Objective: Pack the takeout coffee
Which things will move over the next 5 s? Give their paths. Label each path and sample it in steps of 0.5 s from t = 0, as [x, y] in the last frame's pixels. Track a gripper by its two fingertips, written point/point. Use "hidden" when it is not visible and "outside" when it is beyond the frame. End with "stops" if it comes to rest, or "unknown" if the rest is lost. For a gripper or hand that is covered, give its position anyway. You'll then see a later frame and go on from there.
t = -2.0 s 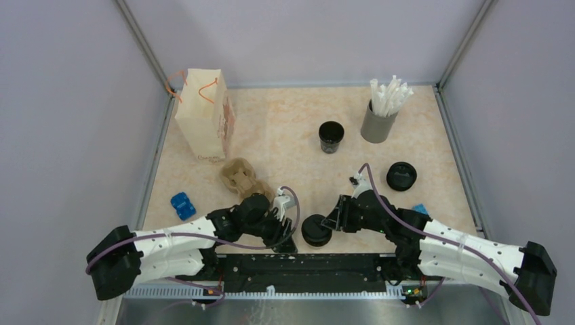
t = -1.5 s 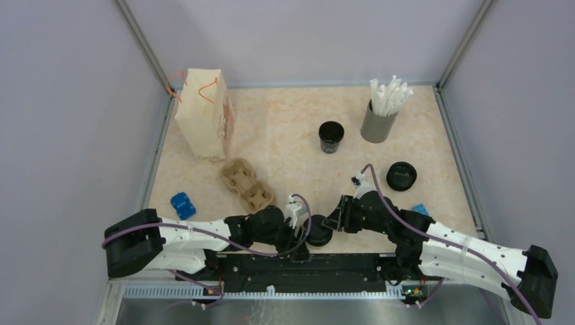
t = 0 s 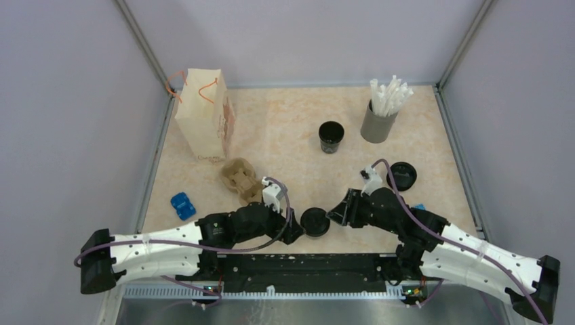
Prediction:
robot's left gripper: [289, 221]/[305, 230] [288, 208]/[306, 216] [292, 204]/[307, 211] [295, 209]/[309, 217] [302, 211]/[312, 217] [302, 211]/[313, 217] [305, 211]/[315, 217] [308, 212]/[316, 218] stops

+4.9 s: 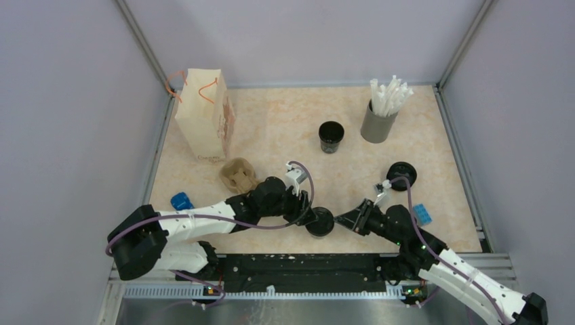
black lidded coffee cup: [320, 223] [323, 223] [328, 224] [330, 225] [333, 225] [336, 226] [333, 225] [331, 224] [331, 222] [334, 220] [333, 216]
robot's left gripper: [310, 214]/[317, 219] [314, 213]/[321, 219] [323, 212]/[328, 220] [323, 213]/[328, 221] [329, 211]/[334, 220] [334, 210]/[338, 221] [328, 204]/[334, 218] [307, 203]/[322, 213] [312, 219]/[328, 222] [321, 221]/[331, 222] [321, 211]/[331, 216]
robot's right gripper: [335, 218]/[336, 219] [340, 213]/[349, 215] [338, 216]/[344, 215] [336, 216]/[339, 217] [339, 218]/[344, 219] [342, 219]/[352, 220] [339, 217]/[344, 217] [337, 214]/[341, 215] [338, 211]/[342, 213] [338, 210]/[343, 213] [342, 214]/[348, 215]

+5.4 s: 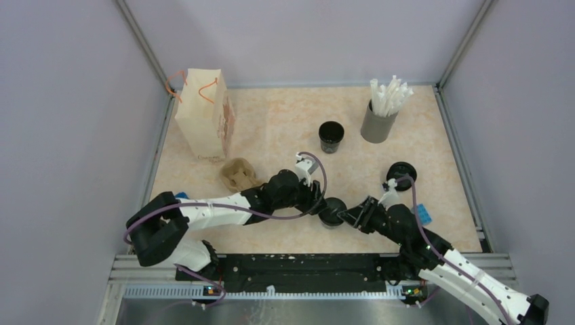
robot's left gripper: [318, 199]/[328, 204] [326, 199]/[334, 204] [326, 199]/[333, 204] [322, 202]/[329, 208] [323, 202]/[329, 208] [323, 202]/[329, 208] [323, 202]/[329, 208] [321, 201]/[327, 206] [323, 201]/[328, 206] [328, 204]/[335, 210] [334, 206]/[339, 213]
robot's right gripper: [338, 214]/[342, 216] [341, 214]/[348, 217] [352, 205]/[358, 207] [346, 211]/[350, 212] [343, 210]/[346, 212] [345, 212]/[348, 213] [345, 213]/[348, 214] [342, 212]/[343, 212] [344, 212]/[345, 213] [351, 205]/[355, 206] [350, 209]/[354, 209]

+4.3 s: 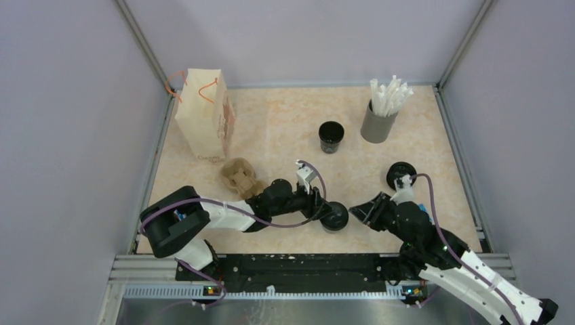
robot's left gripper: [328, 204]/[334, 210] [332, 205]/[338, 212] [335, 206]/[340, 213] [335, 206]/[340, 213] [334, 207]/[339, 214] [333, 207]/[339, 215] [322, 198]/[337, 213] [290, 182]/[309, 197] [265, 189]/[286, 205] [261, 192]/[281, 208] [260, 191]/[280, 208]
robot's right gripper: [350, 208]/[355, 210] [352, 208]/[356, 209] [352, 207]/[356, 208] [353, 207]/[357, 208] [346, 205]/[348, 206] [350, 207]/[355, 210] [350, 195]/[364, 198] [329, 215]/[353, 210] [325, 218]/[349, 211] [323, 221]/[347, 213] [323, 221]/[344, 214]

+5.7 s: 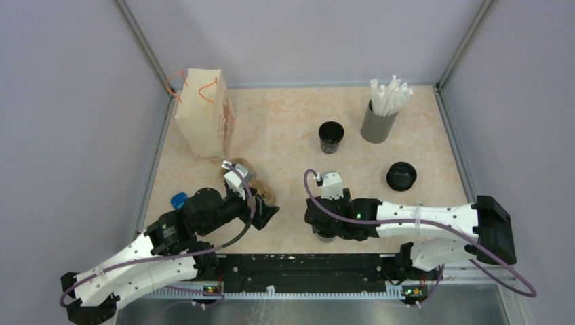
black lidded coffee cup: [326, 226] [339, 211] [378, 202] [390, 203] stops
robot's left gripper: [259, 190]/[279, 207] [257, 190]/[278, 206] [257, 190]/[278, 206] [258, 192]/[278, 208] [257, 191]/[278, 207] [253, 189]/[276, 202] [230, 155]/[260, 154] [184, 97]/[217, 90] [187, 95]/[216, 94] [202, 99]/[221, 100] [221, 98]/[222, 98]
robot's right gripper: [316, 219]/[337, 214] [324, 210]/[345, 205] [377, 186]/[398, 193] [387, 188]/[407, 197] [386, 190]/[407, 202] [381, 172]/[407, 184] [349, 190]/[371, 191] [325, 202]/[346, 198] stops

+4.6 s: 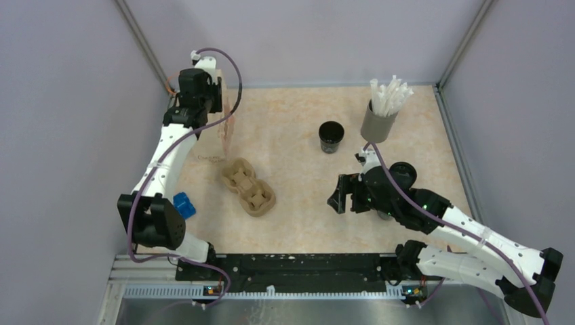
paper bag with orange handles: [206, 115] [217, 113] [255, 105] [278, 101] [300, 137] [319, 168] stops
robot's left gripper: [208, 98]/[219, 99] [226, 97]/[226, 97] [248, 87]/[248, 87] [273, 92]/[273, 92] [296, 134]/[296, 134] [311, 163]/[311, 163] [312, 167]/[311, 174] [301, 150]/[302, 184] [245, 148]/[269, 167] [228, 180]/[254, 171] [232, 176]/[250, 161]
robot's right gripper: [329, 200]/[349, 196] [328, 199]/[349, 196] [336, 190]/[358, 188] [355, 174]/[376, 175] [378, 168]/[395, 174] [382, 168]/[399, 175] [373, 176]/[391, 183] [367, 183]/[386, 189] [356, 188]/[376, 193] [350, 198]/[370, 199] [361, 185]/[380, 188]

